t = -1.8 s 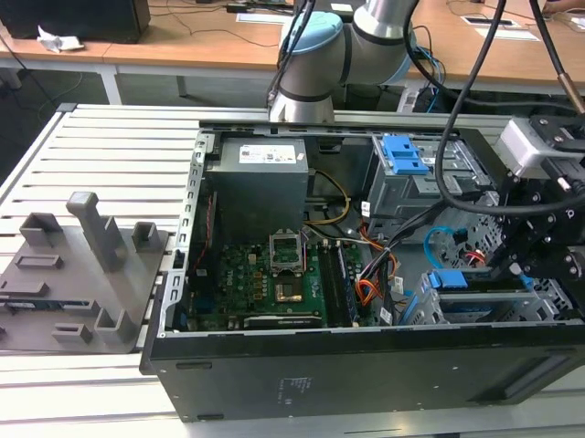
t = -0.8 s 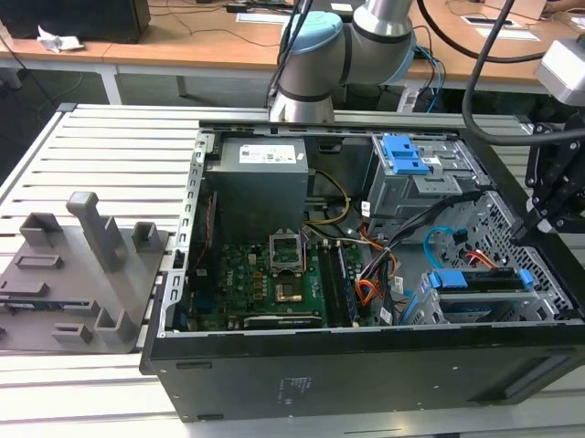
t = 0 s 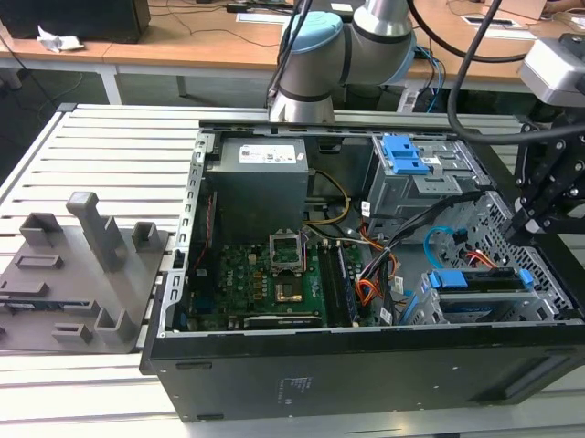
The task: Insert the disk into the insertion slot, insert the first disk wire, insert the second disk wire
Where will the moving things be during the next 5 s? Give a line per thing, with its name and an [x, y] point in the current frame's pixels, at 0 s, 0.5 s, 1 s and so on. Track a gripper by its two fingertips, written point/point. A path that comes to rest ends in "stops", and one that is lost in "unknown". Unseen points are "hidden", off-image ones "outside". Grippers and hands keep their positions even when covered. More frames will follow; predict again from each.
gripper: [510, 236]/[511, 237] [501, 236]/[501, 237] [490, 237]/[491, 237] [490, 237]/[490, 237] [490, 237]/[490, 237] [489, 235]/[491, 239] [485, 226]/[496, 248] [482, 229]/[497, 250] [473, 223]/[489, 243] [459, 214]/[473, 233] [447, 217]/[461, 235]

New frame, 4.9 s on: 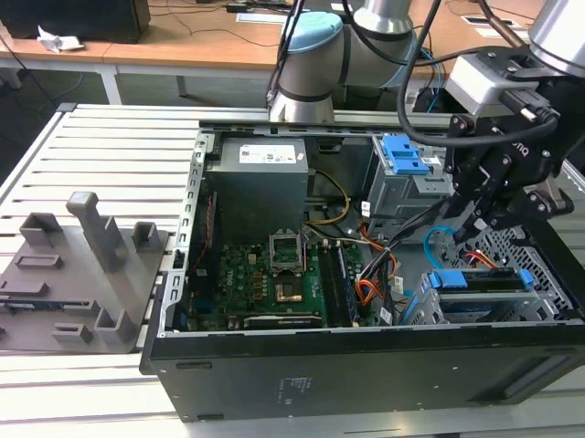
blue SATA cable: [442, 243] [442, 243] [442, 242] [441, 241] [444, 247] [448, 254] [450, 253] [453, 253] [456, 252] stops
gripper: [448, 216]/[462, 234] [445, 223]/[459, 241] [445, 228]/[456, 242] [449, 233]/[453, 238] [457, 253]/[461, 258] [466, 263]/[470, 268] [469, 264]/[473, 269] [470, 263]/[473, 268] [478, 264]/[481, 269] stops

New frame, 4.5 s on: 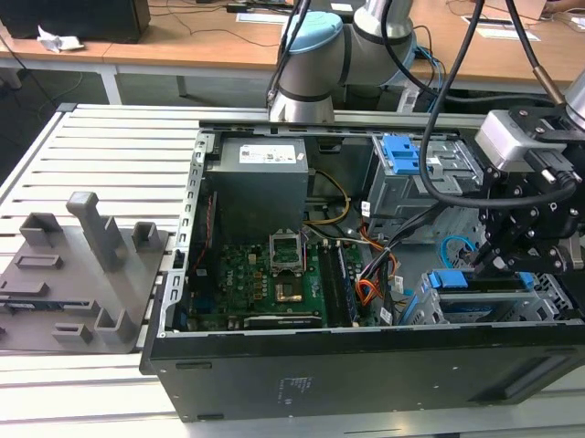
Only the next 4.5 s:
gripper: [478, 264]/[481, 269] [477, 266]/[480, 271] [476, 268]/[479, 273] [476, 269]/[479, 274] [475, 265]/[481, 276] [484, 252]/[490, 262] [491, 249]/[491, 249] [487, 249]/[487, 249] [484, 244]/[484, 244] [481, 244]/[481, 244]

